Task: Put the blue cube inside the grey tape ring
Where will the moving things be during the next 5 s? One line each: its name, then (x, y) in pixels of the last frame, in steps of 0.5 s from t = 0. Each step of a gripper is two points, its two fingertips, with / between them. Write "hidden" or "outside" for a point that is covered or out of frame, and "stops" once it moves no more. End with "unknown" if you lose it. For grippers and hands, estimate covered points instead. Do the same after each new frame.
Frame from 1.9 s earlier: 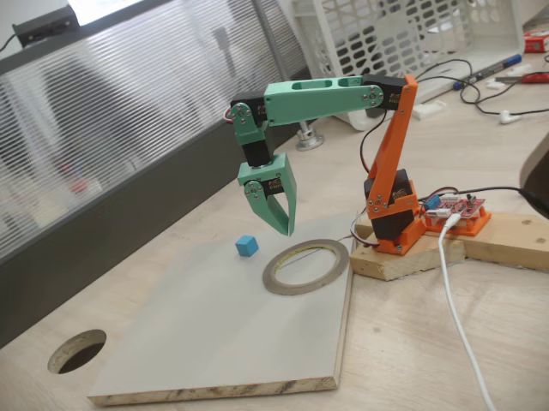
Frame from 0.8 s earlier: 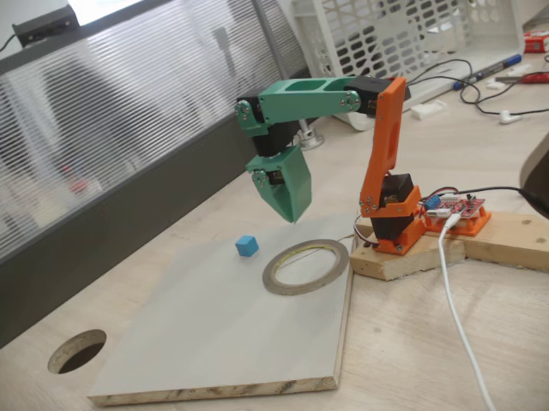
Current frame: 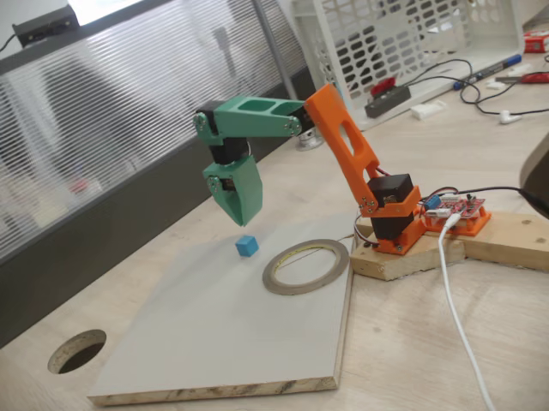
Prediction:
gripper: (254, 235)/(256, 234) (254, 238)/(255, 236) (254, 238)/(255, 237) (254, 238)/(255, 236) (250, 244)/(261, 234) (241, 233)/(282, 193) (240, 232)/(282, 191) (252, 251)/(292, 208) (258, 258)/(294, 215) (265, 265)/(275, 254) (265, 265)/(271, 258)

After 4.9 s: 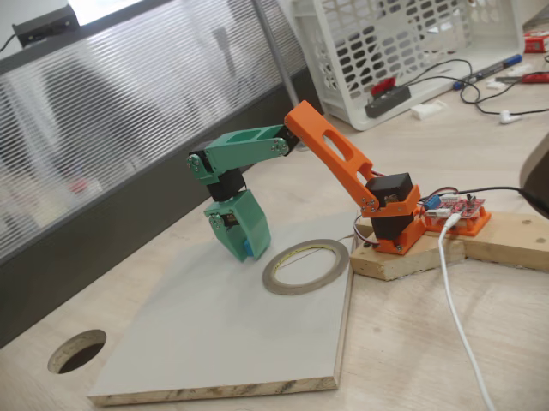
blue cube: (251, 246) (232, 207) (232, 198) (277, 223) (289, 231) (300, 240) (311, 248) (307, 249) (302, 251) stops
gripper: (265, 265)/(271, 258) (240, 232)/(246, 226) (238, 225)/(245, 219) (288, 250)/(291, 243) (336, 256)/(338, 249) (337, 268)/(339, 261) (316, 275)/(319, 268) (315, 276)/(317, 268) (303, 278)/(306, 271) stops

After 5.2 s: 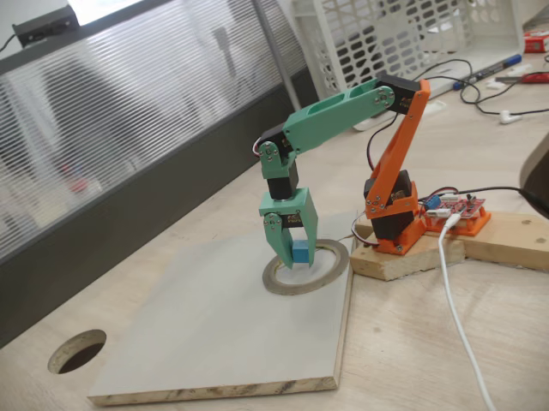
gripper: (303, 278)/(306, 271) (311, 276)/(319, 253) (310, 270)/(323, 233) (309, 269)/(323, 233) (306, 266)/(320, 230) (290, 209)/(307, 179) (293, 209)/(308, 180) (295, 214)/(295, 213) (324, 218)/(325, 217) stops

